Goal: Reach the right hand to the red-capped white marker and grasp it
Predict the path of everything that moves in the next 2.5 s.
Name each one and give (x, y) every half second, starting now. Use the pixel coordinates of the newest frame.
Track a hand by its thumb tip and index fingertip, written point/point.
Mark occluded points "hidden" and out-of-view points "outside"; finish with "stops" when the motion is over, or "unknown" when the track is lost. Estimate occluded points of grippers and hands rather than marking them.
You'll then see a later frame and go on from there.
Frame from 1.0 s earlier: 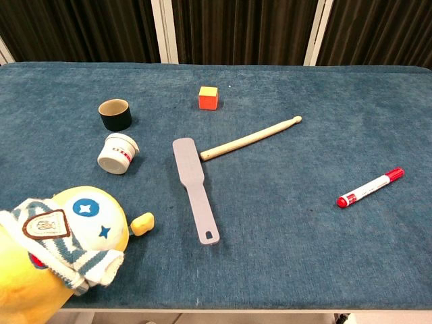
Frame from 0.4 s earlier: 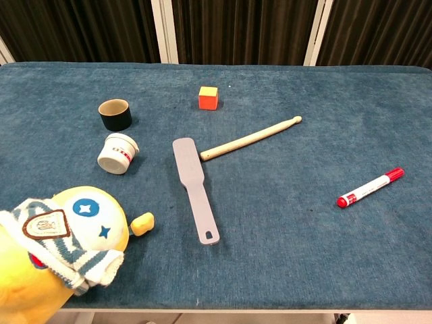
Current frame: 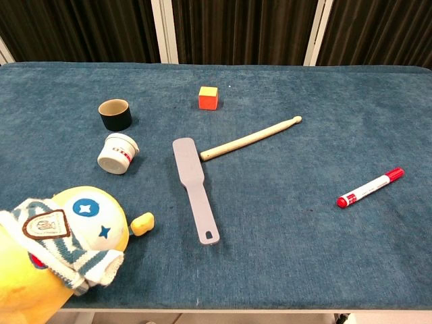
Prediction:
red-capped white marker: (371, 187) (371, 187) (371, 187) (371, 187) (368, 176) (363, 159)
right hand: outside (402, 194)/(370, 159) (381, 191)/(362, 167) (380, 194)/(370, 179) (369, 183)/(364, 171) (365, 166)/(360, 154)

